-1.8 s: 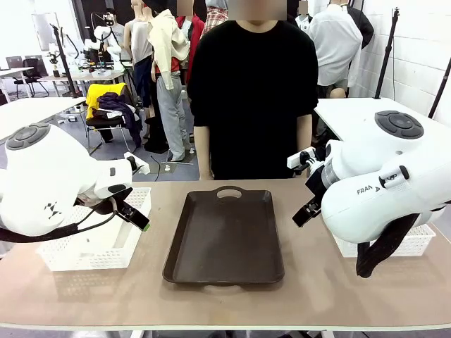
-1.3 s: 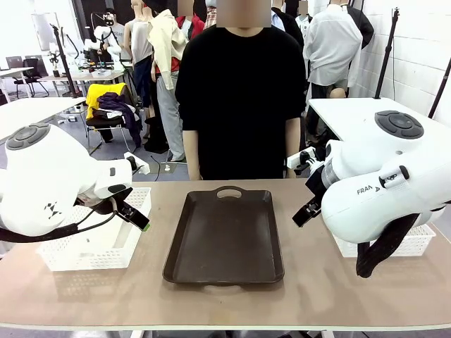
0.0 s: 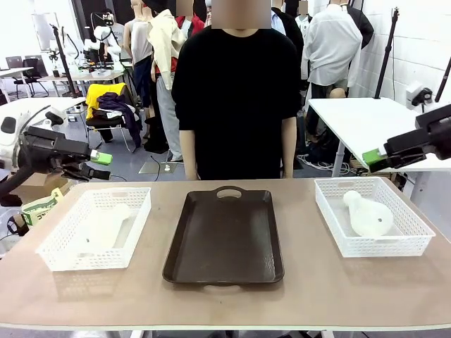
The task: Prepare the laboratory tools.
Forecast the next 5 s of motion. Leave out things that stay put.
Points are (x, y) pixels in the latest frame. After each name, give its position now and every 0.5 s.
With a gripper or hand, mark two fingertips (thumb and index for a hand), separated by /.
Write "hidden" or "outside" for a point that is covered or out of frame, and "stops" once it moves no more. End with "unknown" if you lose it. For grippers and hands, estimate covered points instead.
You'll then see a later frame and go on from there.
hand on the left: (199, 192)/(194, 203) (204, 191)/(199, 202) (216, 188)/(211, 199) (222, 185)/(217, 197) (222, 185)/(217, 197) (221, 185)/(216, 197) (221, 185)/(216, 197) (223, 186)/(218, 198) stops
hand on the right: (282, 182)/(286, 193) (287, 176)/(290, 186) (303, 153)/(307, 162) (332, 164)/(348, 180) (330, 163)/(347, 179) (328, 162)/(345, 179) (325, 159)/(342, 176) (325, 155)/(342, 171) (323, 155)/(337, 168) (318, 164)/(329, 176) (313, 173)/(320, 184)
robot's left gripper: (112, 163)/(111, 177) (109, 171)/(111, 188) stops
robot's right gripper: (369, 169)/(363, 159) (369, 183)/(367, 168) (371, 183)/(371, 167) (371, 184)/(371, 167) (371, 184)/(371, 168) (371, 184)/(371, 168) (377, 174)/(372, 159) (384, 152)/(361, 148) (374, 176)/(346, 178) (370, 188)/(342, 188) (370, 197)/(341, 198)

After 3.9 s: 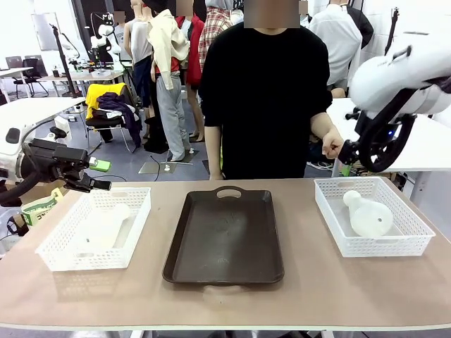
translucent white conical flask: (369, 215) (369, 215) (369, 215) (369, 215) (369, 215) (370, 215) (371, 215) (371, 215) (378, 196) (386, 178) (387, 179)
hand on the left: (223, 186)/(218, 198) (225, 186)/(220, 198) (226, 185)/(221, 197) (227, 185)/(222, 197) (228, 183)/(223, 195) (228, 183)/(223, 195) (227, 183)/(222, 195) (228, 182)/(223, 194) (231, 170)/(227, 181) (233, 158)/(230, 169) (233, 164)/(229, 178)
hand on the right: (324, 154)/(339, 166) (319, 162)/(330, 174) (314, 171)/(322, 183) (309, 180)/(313, 191) stops
robot's right gripper: (375, 172)/(347, 174) (371, 185)/(343, 186) (370, 196)/(341, 197) (371, 202)/(342, 203) (364, 202)/(344, 203) (364, 204)/(348, 204) (364, 204)/(349, 204) (364, 204)/(349, 204) (366, 198)/(350, 198) (379, 164)/(361, 164) (381, 164)/(363, 163)

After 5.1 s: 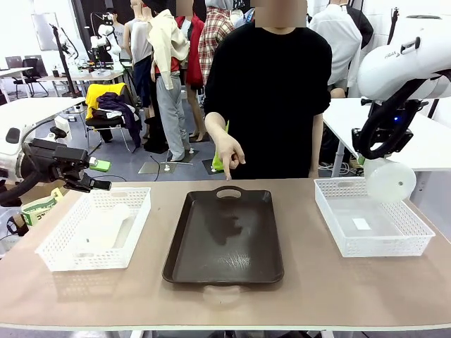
translucent white conical flask: (388, 179) (341, 180) (295, 182) (256, 190) (246, 199) stops
hand on the left: (233, 165)/(229, 180) (215, 156)/(209, 153) (196, 147)/(189, 125) (193, 124)/(181, 82) (193, 123)/(179, 83) (191, 126)/(174, 90) (183, 140)/(161, 96) (183, 149)/(154, 122) (183, 158)/(147, 148) (160, 157)/(161, 170) (187, 146)/(187, 155)
robot's right gripper: (381, 164)/(363, 163) (358, 162)/(340, 160) (292, 161)/(275, 162) (244, 175)/(227, 177) (242, 183)/(225, 185) stops

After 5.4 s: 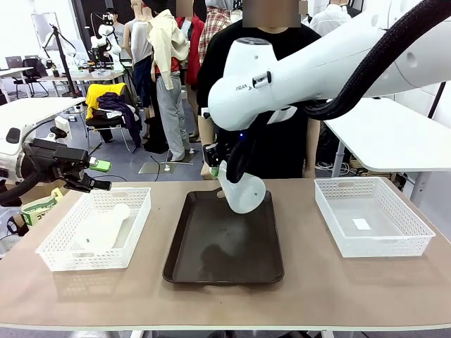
translucent white conical flask: (241, 188) (222, 179) (224, 179) (221, 180) (218, 181) (209, 179) (209, 190) (206, 192) (209, 194) (211, 197) (212, 199)
hand on the left: (211, 177)/(206, 184) (209, 187)/(204, 198) (203, 189)/(198, 200) (202, 189)/(197, 201) (202, 190)/(197, 201) (202, 190)/(197, 201) (202, 190)/(197, 201) stops
hand on the right: (303, 180)/(307, 192) (292, 180)/(296, 192) (285, 183)/(288, 194) (284, 183)/(288, 195) (283, 184)/(287, 195) (283, 184)/(287, 195) outside outside outside outside outside
robot's right gripper: (228, 170)/(214, 174) (208, 159)/(198, 164) (209, 159)/(203, 163) (205, 156)/(199, 160) (203, 160)/(198, 164) (197, 156)/(194, 162) (197, 168)/(195, 174) (195, 170)/(194, 177) (199, 170)/(197, 179) (210, 171)/(207, 183) (217, 172)/(214, 184)

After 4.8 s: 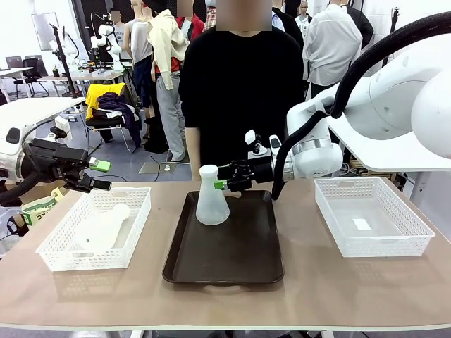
hand on the left: (204, 190)/(199, 201) (208, 187)/(203, 199) (212, 184)/(207, 196) (212, 183)/(207, 194) (213, 171)/(212, 181) (184, 168)/(176, 180) (148, 169)/(131, 183) stops
hand on the right: outside outside outside outside (307, 179)/(311, 190) (308, 179)/(312, 190) (309, 179)/(313, 190) (304, 178)/(308, 189) (298, 177)/(302, 189) stops
robot's left gripper: (110, 169)/(111, 186) (110, 169)/(111, 186) (110, 169)/(111, 186) (110, 169)/(111, 186) (110, 169)/(111, 186) (110, 169)/(111, 186) (110, 169)/(111, 186) (110, 169)/(111, 186) (120, 166)/(110, 171) (126, 176)/(110, 168) (126, 176)/(110, 168)
robot's right gripper: (217, 172)/(214, 185) (217, 172)/(214, 185) (217, 172)/(214, 185) (232, 174)/(228, 186) (284, 161)/(278, 173) (304, 156)/(295, 167) stops

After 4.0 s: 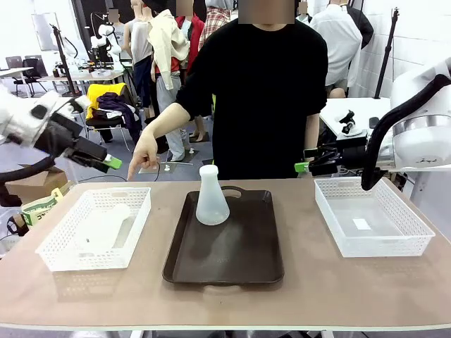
hand on the left: (144, 168)/(128, 180) (145, 168)/(129, 180) (145, 168)/(129, 181) (145, 168)/(130, 181) (146, 168)/(131, 181) (146, 168)/(131, 181) (174, 172)/(162, 183) (202, 176)/(194, 185) (209, 179)/(202, 188) (211, 182)/(205, 193) (212, 184)/(206, 196)
robot's left gripper: (120, 166)/(110, 171) (126, 176)/(110, 168) (126, 176)/(110, 168) (126, 178)/(110, 169) (126, 195)/(108, 189) (122, 206)/(100, 197) (130, 214)/(106, 206) (129, 219)/(105, 212) (132, 221)/(108, 216) (133, 218)/(109, 213) (130, 221)/(114, 218)

